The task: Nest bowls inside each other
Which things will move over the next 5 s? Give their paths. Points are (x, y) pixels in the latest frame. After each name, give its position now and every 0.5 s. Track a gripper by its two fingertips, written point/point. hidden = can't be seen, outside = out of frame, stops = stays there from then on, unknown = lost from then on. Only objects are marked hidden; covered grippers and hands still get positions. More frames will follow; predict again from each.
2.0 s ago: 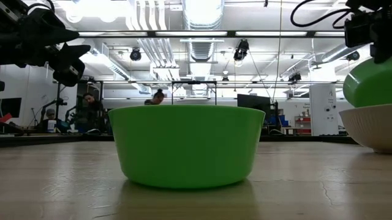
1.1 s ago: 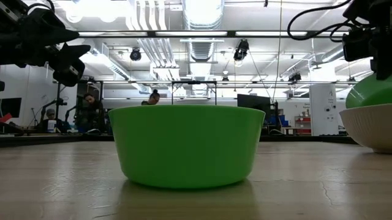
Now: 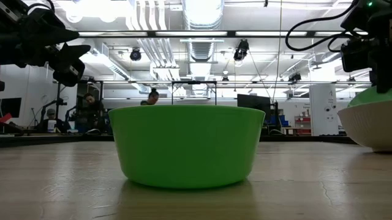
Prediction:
robot's right gripper: (383, 92)/(383, 92) (384, 92)/(385, 95) (383, 85)/(383, 92) (381, 84)/(382, 92) (370, 78)/(370, 86) (358, 80)/(360, 89) (344, 80)/(348, 91) (333, 88)/(340, 96) (339, 94)/(349, 99) (345, 96)/(357, 101) (344, 98)/(355, 102)

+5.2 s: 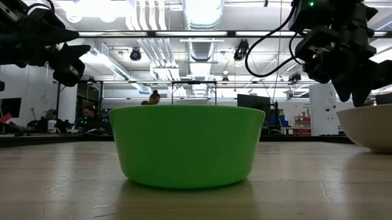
beige ribbed bowl: (386, 128) (387, 128) (387, 128) (383, 129) (372, 127) (358, 126) (341, 126) (316, 128) (279, 128) (244, 126) (234, 127)
robot's right gripper: (345, 101)/(357, 105) (348, 109)/(359, 112) (356, 113)/(360, 114) (361, 115)/(361, 116) (345, 110)/(346, 110) (322, 107)/(323, 107) (302, 102)/(303, 103) (283, 111)/(283, 111) (249, 108)/(249, 108) (215, 104)/(215, 104) (206, 103)/(206, 103)

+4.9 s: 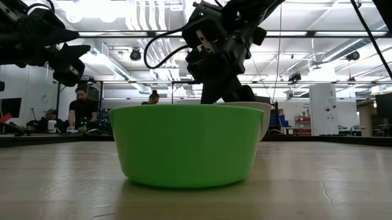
robot's right gripper: (205, 103)/(205, 103) (207, 103)/(207, 103) (208, 80)/(208, 80) (215, 43)/(215, 43) (241, 10)/(241, 10) outside outside outside outside outside outside

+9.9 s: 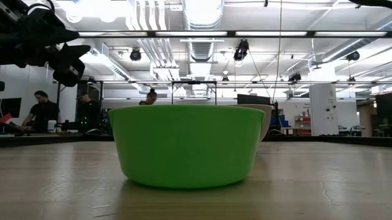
green plastic bowl: hidden hidden (387, 46) (365, 17) (313, 15) (271, 25) (247, 35) (238, 39) (237, 48) (235, 65) (233, 79)
robot's right gripper: outside outside outside (383, 44)/(383, 44) (325, 41)/(326, 41) (288, 46)/(288, 46) (267, 51)/(267, 51) (255, 52)/(255, 52) (255, 59)/(255, 59) (253, 75)/(253, 75) (251, 87)/(251, 87)

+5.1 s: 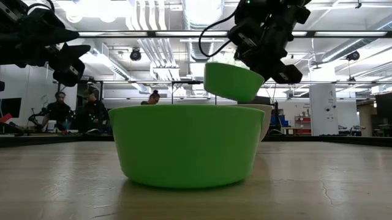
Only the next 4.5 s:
green plastic bowl: (233, 81) (230, 98) (234, 102) (233, 106) (231, 113) (230, 113) hidden hidden hidden hidden
robot's right gripper: (251, 89)/(251, 89) (249, 102)/(249, 102) (254, 105)/(254, 105) (250, 108)/(251, 108) (252, 116)/(252, 116) (250, 115)/(250, 115) (248, 113)/(251, 115) (239, 101)/(246, 105) (236, 86)/(241, 90) (228, 69)/(233, 73)

